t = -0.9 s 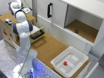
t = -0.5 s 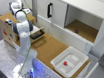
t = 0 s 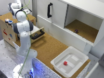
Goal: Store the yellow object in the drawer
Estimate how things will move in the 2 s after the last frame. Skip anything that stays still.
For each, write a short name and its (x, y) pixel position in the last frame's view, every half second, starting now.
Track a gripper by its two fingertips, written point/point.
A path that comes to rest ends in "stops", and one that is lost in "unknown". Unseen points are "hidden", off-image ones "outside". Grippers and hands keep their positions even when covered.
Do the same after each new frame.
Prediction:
gripper: (21, 19)/(18, 20) (21, 18)/(19, 19) (25, 19)/(23, 20) (30, 25)/(28, 26) (30, 28)/(28, 29)

